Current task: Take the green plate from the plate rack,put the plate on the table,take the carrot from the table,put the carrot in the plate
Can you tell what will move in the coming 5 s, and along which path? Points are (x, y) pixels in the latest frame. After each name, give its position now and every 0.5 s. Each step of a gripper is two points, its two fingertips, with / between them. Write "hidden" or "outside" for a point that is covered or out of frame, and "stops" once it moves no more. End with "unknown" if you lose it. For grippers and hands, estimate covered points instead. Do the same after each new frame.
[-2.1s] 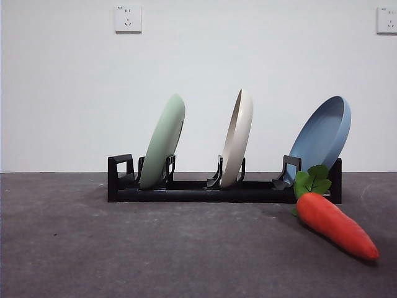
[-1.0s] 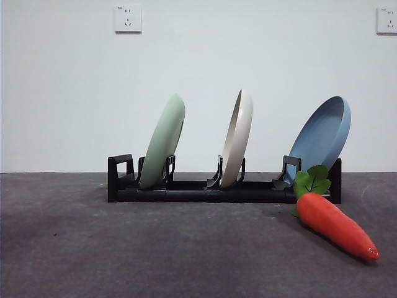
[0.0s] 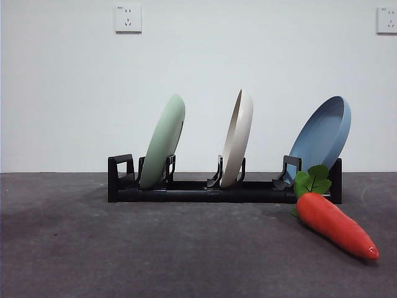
green plate: (162, 142) (162, 142) (162, 142) (163, 141) (164, 126) (156, 66) (149, 42) (175, 156) (185, 218) (185, 223) (185, 223)
left gripper: outside (117, 33)/(152, 4) (156, 114)/(192, 104) (170, 115)/(182, 116) (172, 101)/(183, 103) (170, 60)/(180, 61) outside (190, 156)/(195, 164) (200, 237)/(207, 250) (200, 126)/(222, 132) outside
right gripper: outside outside outside outside outside outside outside outside outside (365, 43)/(396, 59) (333, 115)/(383, 128)

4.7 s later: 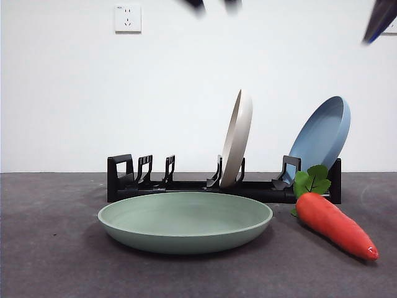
orange carrot with green leaves: (332, 216) (332, 216) (332, 216) (331, 218) (294, 163) (201, 179) (199, 199) (199, 204) stops
right gripper: (365, 43)/(396, 59) (305, 176)/(371, 187) (304, 204)/(357, 209) (307, 223)/(341, 219) (273, 167)/(302, 164) (185, 177)/(214, 181) (176, 202)/(222, 209) (237, 101)/(294, 125) outside outside outside

